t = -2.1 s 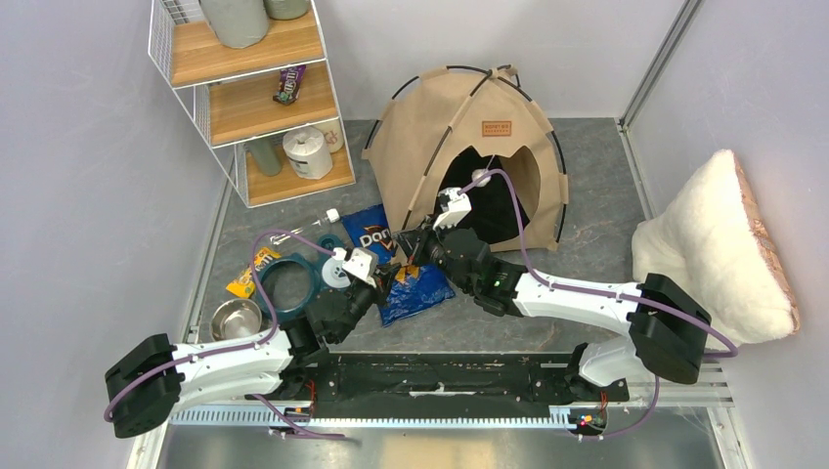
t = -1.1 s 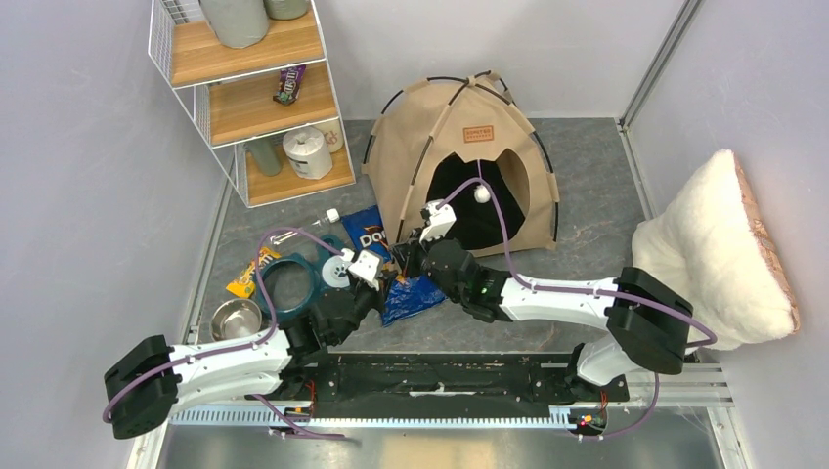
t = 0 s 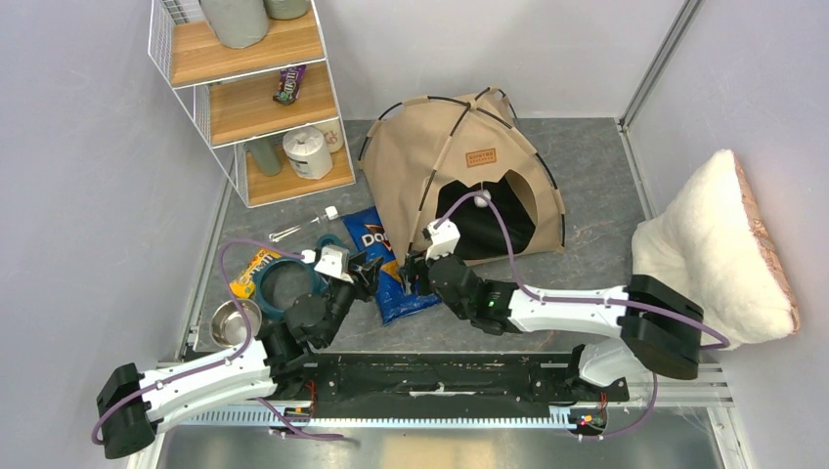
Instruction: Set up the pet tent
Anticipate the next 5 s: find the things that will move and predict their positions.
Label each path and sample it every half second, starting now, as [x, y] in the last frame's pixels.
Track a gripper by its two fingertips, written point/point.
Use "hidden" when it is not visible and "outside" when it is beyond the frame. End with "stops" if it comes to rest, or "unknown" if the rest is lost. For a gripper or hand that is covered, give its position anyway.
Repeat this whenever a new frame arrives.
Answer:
tan fabric pet tent: [459, 179] [459, 180] [459, 181] [459, 181] [462, 180] [479, 170] [497, 160] [509, 153] [492, 159] [491, 175] [490, 180]
robot's left gripper: [367, 251]/[382, 255] [358, 249]/[387, 257] [381, 247]/[408, 258] [411, 220]/[437, 231] [395, 221]/[422, 231] [386, 225]/[412, 234] [375, 223]/[402, 231] [368, 224]/[395, 231] [362, 227]/[389, 233] [373, 230]/[406, 240] [445, 225]/[467, 236]
robot's right gripper: [398, 269]/[420, 261] [405, 262]/[425, 256] [444, 219]/[471, 212] [525, 150]/[560, 147] [515, 140]/[536, 131] [512, 149]/[514, 148] [536, 141]/[536, 141] [545, 123]/[545, 123] [495, 128]/[495, 128] [496, 134]/[525, 137] [553, 127]/[585, 134]

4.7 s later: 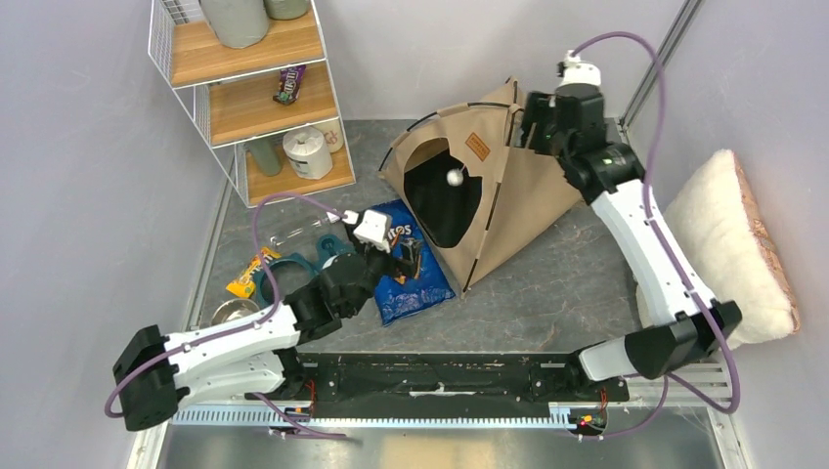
tan fabric pet tent: [491, 180] [489, 180] [485, 176] [474, 160] [461, 150] [451, 150] [454, 151] [475, 155] [491, 158] [504, 148] [491, 156]
robot's left gripper: [387, 228]/[421, 239] [469, 233]/[489, 245] [485, 232]/[485, 232] [458, 204]/[458, 204] [416, 178]/[416, 178] [407, 182]/[407, 182] [406, 184]/[406, 184] [413, 180]/[413, 180] [414, 165]/[414, 165] [386, 139]/[406, 148] [370, 154]/[393, 160]
robot's right gripper: [520, 128]/[551, 132] [554, 137]/[587, 144] [555, 149]/[587, 156] [548, 160]/[580, 167] [547, 194]/[582, 202] [539, 212]/[571, 217] [550, 213]/[550, 213] [569, 222]/[569, 222] [555, 237]/[555, 237] [520, 246]/[520, 246] [471, 237]/[482, 241]

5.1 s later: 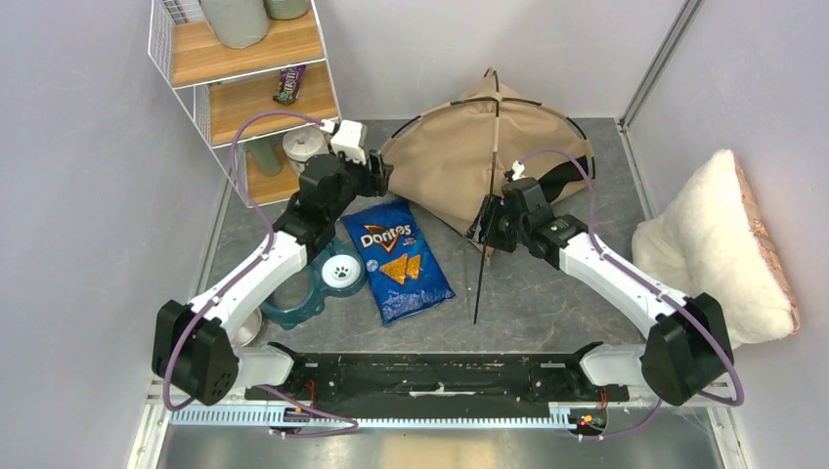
tan fabric pet tent: [487, 159] [483, 164] [482, 166] [482, 166] [484, 151] [483, 135] [480, 128] [474, 124] stops
robot's left gripper: [369, 160]/[392, 165] [376, 188]/[396, 192] [376, 195]/[396, 199] [377, 202]/[396, 206] [379, 221]/[398, 225] [407, 223]/[424, 229] [438, 220]/[455, 230] [434, 213]/[455, 224] [427, 196]/[448, 205] [432, 196]/[446, 202] [438, 199]/[444, 202]
robot's right gripper: [466, 236]/[482, 241] [462, 272]/[482, 271] [468, 302]/[485, 299] [463, 302]/[469, 301] [458, 273]/[458, 273] [421, 234]/[421, 234] [407, 217]/[407, 217] [403, 207]/[403, 207] stops

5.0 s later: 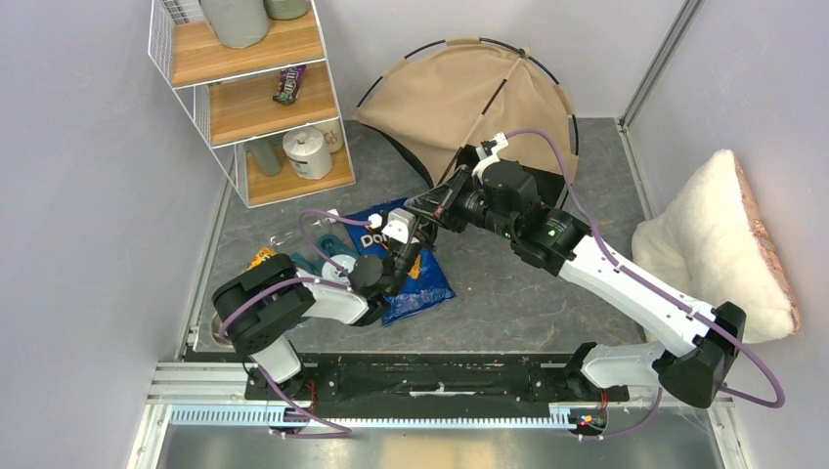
tan fabric pet tent: [470, 122] [470, 127] [475, 135] [477, 138] [475, 140] [477, 140] [475, 140] [473, 140] [473, 146] [473, 157] [471, 175]
robot's left gripper: [440, 200]/[442, 201] [443, 213]/[443, 213] [433, 228]/[433, 228] [420, 235]/[420, 235] [419, 239]/[419, 239] [419, 239]/[419, 239] [419, 240]/[419, 240] [420, 241]/[420, 241] [422, 244]/[422, 244] [405, 233]/[416, 241] [392, 233]/[405, 241]
robot's right gripper: [408, 205]/[408, 205] [419, 215]/[419, 215] [434, 200]/[434, 200] [438, 189]/[438, 189] [434, 187]/[434, 187] [434, 185]/[434, 185] [434, 187]/[434, 187] [430, 192]/[430, 192] [429, 201]/[429, 201] [432, 232]/[432, 232] [445, 263]/[472, 259]

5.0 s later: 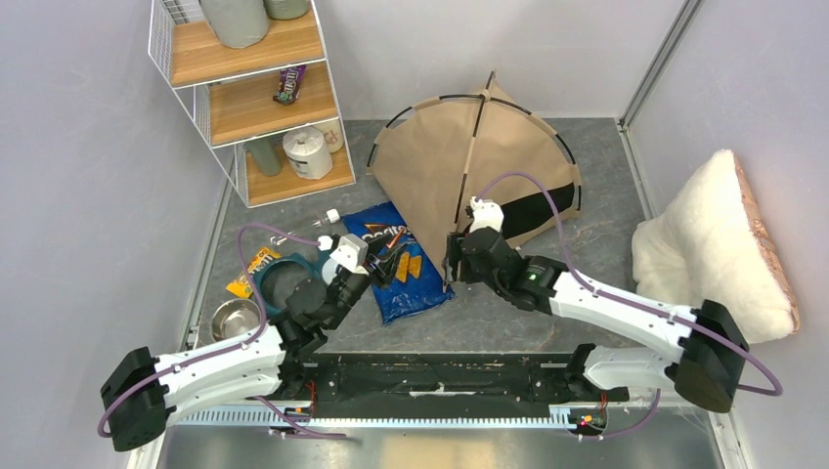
tan fabric pet tent: [471, 175] [471, 177] [470, 176] [469, 168] [476, 168] [466, 196] [459, 214] [458, 212] [461, 198] [465, 184] [466, 173]
robot's left gripper: [392, 233]/[405, 241] [382, 233]/[398, 242] [353, 231]/[384, 241] [336, 234]/[368, 242] [335, 234]/[366, 241] [336, 233]/[368, 240] [327, 232]/[363, 237] [322, 232]/[358, 236] [308, 237]/[343, 239] stops
robot's right gripper: [444, 263]/[470, 259] [467, 207]/[498, 206] [461, 148]/[487, 149] [480, 135]/[480, 135] [511, 128]/[511, 128] [504, 167]/[504, 167] [517, 140]/[539, 142] [438, 160]/[460, 164] [420, 167]/[436, 171] [427, 147]/[427, 147] [492, 128]/[492, 128]

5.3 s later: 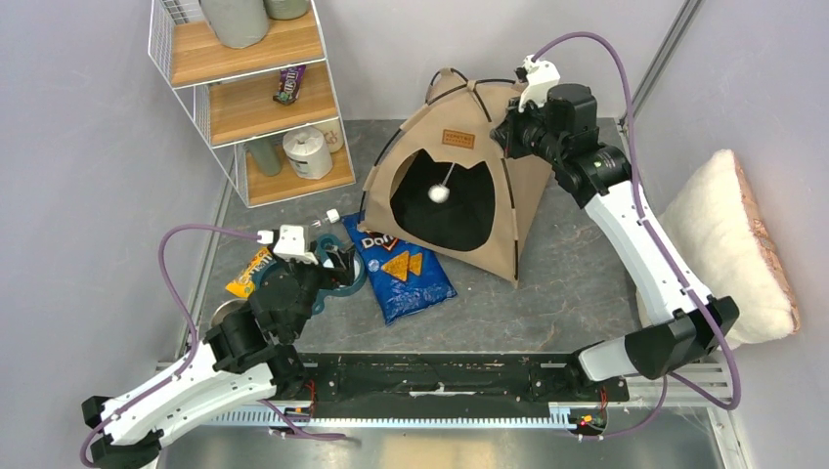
tan fabric pet tent: [461, 178] [488, 164] [500, 164] stops
fluffy cream cushion: [715, 259] [715, 259] [715, 259] [715, 259] [715, 259] [715, 261] [709, 258] [683, 213] [634, 163] [574, 183] [526, 198]
robot's left gripper: [318, 241]/[353, 243] [323, 240]/[358, 243] [325, 240]/[360, 244] [329, 240]/[363, 244] [333, 237]/[367, 243] [333, 239]/[367, 245] [334, 236]/[369, 243] [332, 236]/[367, 242] [332, 235]/[367, 241] [351, 226]/[386, 232] [379, 180]/[412, 185]
robot's right gripper: [494, 132]/[494, 132] [530, 115]/[530, 115] [542, 125]/[561, 119] [570, 113]/[608, 118] [663, 156]/[709, 171] [696, 201]/[740, 212] [715, 210]/[715, 210] [716, 165]/[716, 165] [721, 127]/[721, 127] [630, 132]/[630, 132] [569, 163]/[569, 163]

